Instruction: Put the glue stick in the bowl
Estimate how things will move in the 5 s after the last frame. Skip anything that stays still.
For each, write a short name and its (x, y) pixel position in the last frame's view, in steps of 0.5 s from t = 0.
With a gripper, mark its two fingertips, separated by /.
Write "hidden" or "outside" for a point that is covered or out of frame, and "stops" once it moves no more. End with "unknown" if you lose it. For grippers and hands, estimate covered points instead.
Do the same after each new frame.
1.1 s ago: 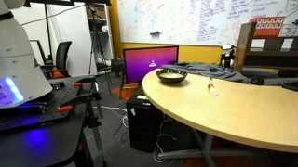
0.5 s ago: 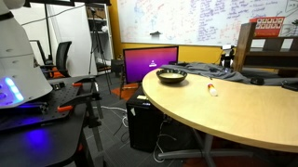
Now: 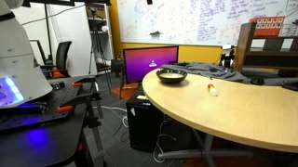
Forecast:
white glue stick: (212, 90) (212, 90) (212, 90) (212, 90) (212, 90) (212, 90) (212, 90) (212, 90) (210, 90) (208, 90) (206, 85)
gripper: outside/(152, 5) (196, 25)/(176, 30) (206, 45)/(187, 48) (207, 45)/(187, 47) (211, 61)/(192, 61) (216, 76)/(198, 75) (215, 83)/(198, 82) (214, 87)/(197, 86) (215, 91)/(199, 89) (212, 93)/(205, 93) (210, 90)/(204, 89)

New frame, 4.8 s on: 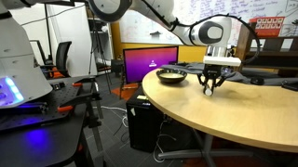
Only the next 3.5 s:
white glue stick: (208, 90) (203, 78) (196, 69) (186, 68) (183, 69) (182, 70) (179, 75) (171, 75)
gripper: (211, 93)/(205, 93) (205, 82)/(199, 81) (197, 73)/(192, 72) (187, 71)/(183, 70) (185, 72)/(180, 70) (184, 73)/(179, 72) (185, 73)/(179, 72) (194, 68)/(180, 65)

